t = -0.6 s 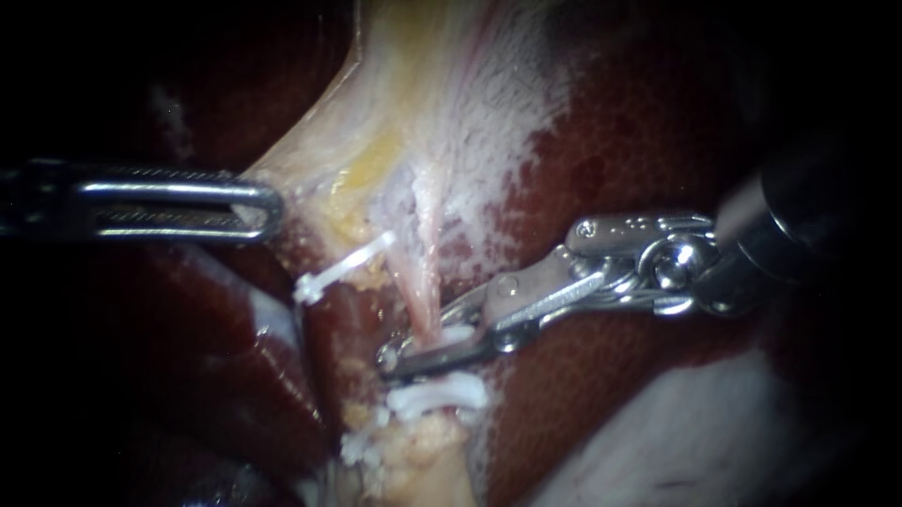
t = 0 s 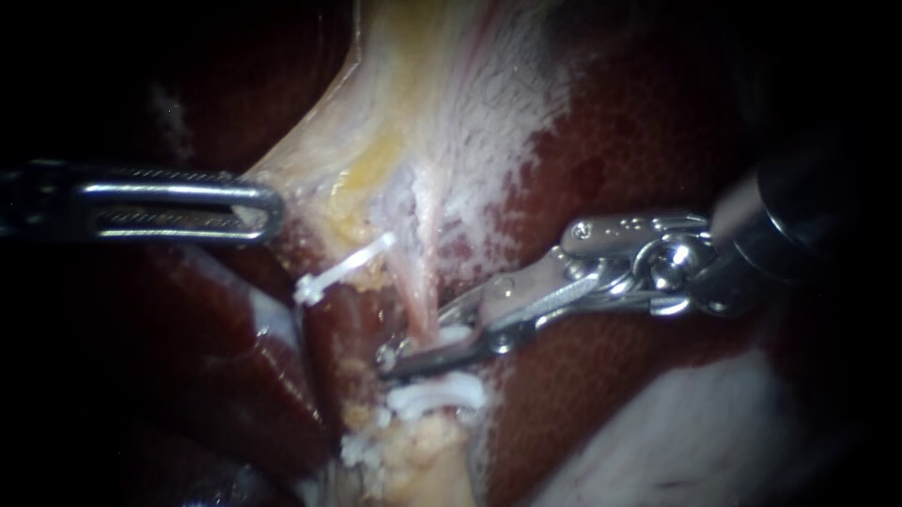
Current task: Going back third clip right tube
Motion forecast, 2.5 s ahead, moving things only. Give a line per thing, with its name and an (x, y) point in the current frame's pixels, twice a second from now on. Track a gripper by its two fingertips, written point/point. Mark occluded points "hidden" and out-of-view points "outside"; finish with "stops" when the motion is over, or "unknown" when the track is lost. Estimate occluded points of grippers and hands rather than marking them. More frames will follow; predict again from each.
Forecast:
white surgical clip: (426, 346) (423, 334) (423, 334) (421, 331) (432, 327) (443, 324)
white surgical clip: (342, 269) (342, 266) (341, 266) (337, 261) (375, 268) (413, 275)
pale gallbladder tissue: (397, 148) (397, 148) (396, 146) (393, 142) (404, 142) (416, 141)
left gripper: (273, 201)/(278, 220) (273, 201)/(278, 220) (271, 200)/(275, 218) (268, 194)/(271, 214) (307, 215)/(310, 237) (345, 237)/(350, 261)
right gripper: (382, 353)/(382, 376) (416, 279)/(420, 372) (505, 245)/(514, 341) (534, 227)/(543, 325) (538, 230)/(548, 330) (543, 234)/(552, 334)

